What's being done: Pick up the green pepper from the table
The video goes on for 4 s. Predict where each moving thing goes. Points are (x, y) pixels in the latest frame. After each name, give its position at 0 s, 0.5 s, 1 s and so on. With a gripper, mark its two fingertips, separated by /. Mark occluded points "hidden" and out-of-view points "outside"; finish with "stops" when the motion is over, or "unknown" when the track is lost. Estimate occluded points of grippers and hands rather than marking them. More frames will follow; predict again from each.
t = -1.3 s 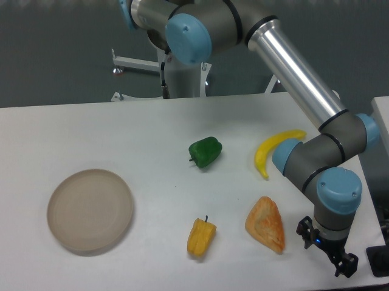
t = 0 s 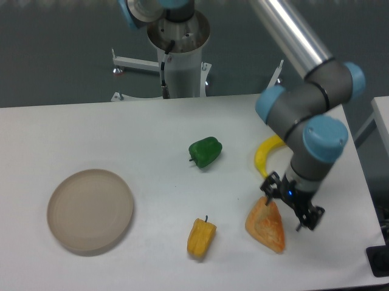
green bell pepper: (205, 152) (205, 152) (205, 152) (205, 152) (205, 152) (205, 152) (212, 155) (227, 162) (236, 166)
gripper: (298, 227)/(270, 204) (263, 187)/(236, 166) (234, 157)/(209, 137) (221, 150)/(199, 130) (219, 152)/(198, 131) (219, 153)/(198, 133) (214, 152)/(203, 141) (222, 154)/(216, 148) (263, 175)/(255, 169)

